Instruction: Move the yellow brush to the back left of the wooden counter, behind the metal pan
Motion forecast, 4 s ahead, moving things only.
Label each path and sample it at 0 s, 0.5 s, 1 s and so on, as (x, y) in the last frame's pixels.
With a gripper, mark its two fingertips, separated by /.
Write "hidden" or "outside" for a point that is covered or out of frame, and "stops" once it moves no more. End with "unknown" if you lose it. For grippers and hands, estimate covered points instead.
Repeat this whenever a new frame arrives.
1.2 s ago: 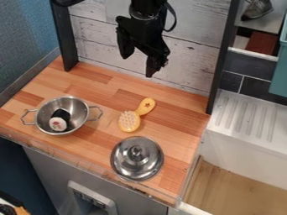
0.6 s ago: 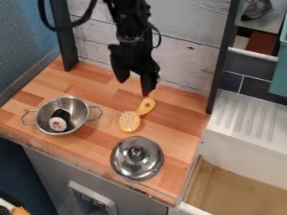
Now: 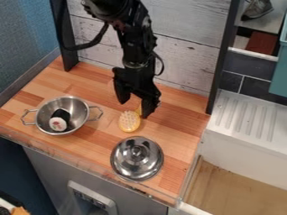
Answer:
yellow brush: (136, 115) (136, 115) (135, 116) (135, 110) (133, 95) (120, 75) (101, 67) (94, 74) (87, 81)
black robot gripper: (122, 103)/(145, 118) (123, 113)/(145, 126) (127, 116)/(142, 125) (131, 110)/(142, 116) (127, 97)/(140, 99) (113, 80)/(126, 75) (96, 74)/(105, 66) (90, 80)/(97, 72) (83, 87)/(90, 79)

